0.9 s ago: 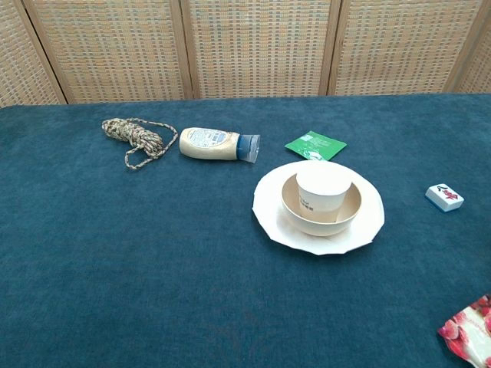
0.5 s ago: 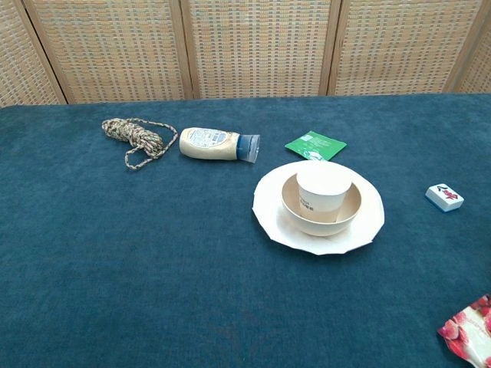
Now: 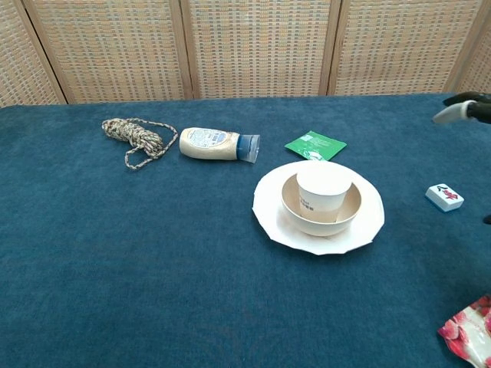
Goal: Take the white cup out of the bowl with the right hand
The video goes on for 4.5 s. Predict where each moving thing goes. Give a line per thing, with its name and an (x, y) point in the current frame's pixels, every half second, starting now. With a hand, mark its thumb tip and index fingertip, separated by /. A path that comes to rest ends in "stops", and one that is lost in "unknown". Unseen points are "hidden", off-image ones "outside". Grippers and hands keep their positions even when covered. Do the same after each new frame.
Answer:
white paper cup: (323, 194) (323, 194) (323, 194) (324, 195) (327, 161) (404, 116) (445, 141) (448, 163) stops
five-fingered robot hand: (484, 220)/(433, 120) (397, 209)/(356, 134) (356, 207)/(323, 148) (337, 209)/(315, 164) (338, 173)/(319, 130) (412, 127)/(400, 84) (453, 152)/(441, 113) (456, 179)/(443, 138) outside outside

